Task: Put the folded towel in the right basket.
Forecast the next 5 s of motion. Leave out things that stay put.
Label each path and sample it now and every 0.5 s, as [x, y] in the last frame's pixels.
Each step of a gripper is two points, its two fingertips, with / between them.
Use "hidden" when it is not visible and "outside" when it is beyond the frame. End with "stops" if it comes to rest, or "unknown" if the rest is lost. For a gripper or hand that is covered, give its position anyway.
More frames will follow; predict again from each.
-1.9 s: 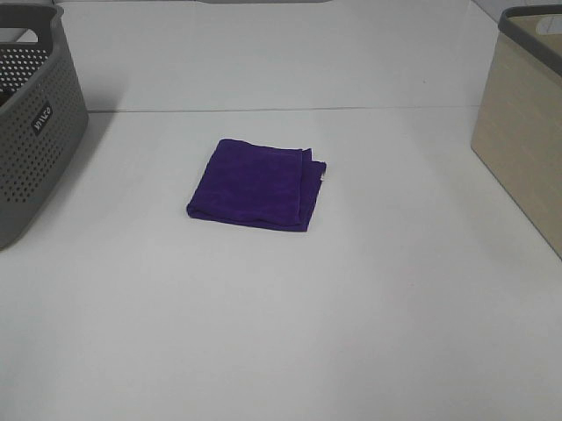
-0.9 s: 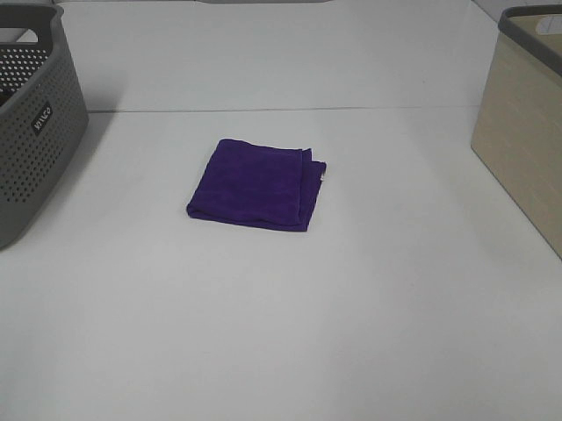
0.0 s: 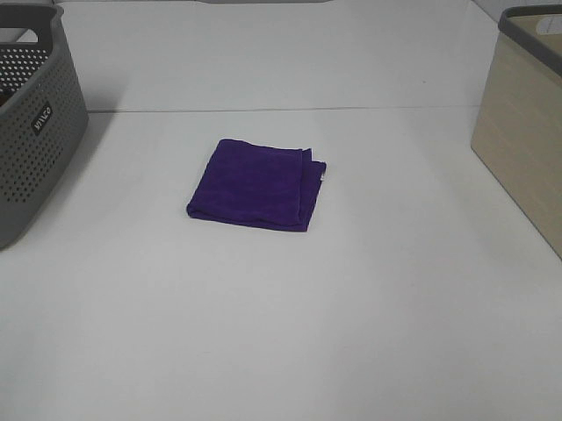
folded purple towel: [257, 184] [257, 184] [257, 184] [257, 184] [257, 184] [257, 184] [257, 184] [257, 184] [253, 184] [224, 184] [219, 190]
black robot gripper: outside outside outside outside outside outside [363, 155]/[430, 195] [296, 181]/[353, 215] [271, 184]/[319, 214] [236, 210]/[245, 212] [239, 221]/[247, 219]

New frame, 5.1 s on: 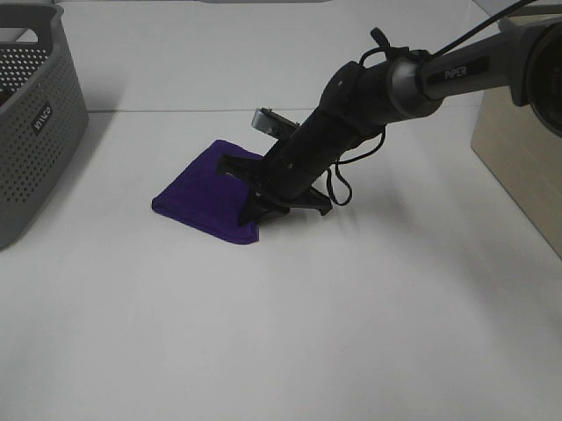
folded purple towel: [219, 191] [276, 174] hidden hidden hidden hidden hidden hidden hidden hidden hidden
black robot gripper: [240, 222]/[248, 220] [279, 146]/[289, 146] outside outside outside outside outside outside outside outside outside

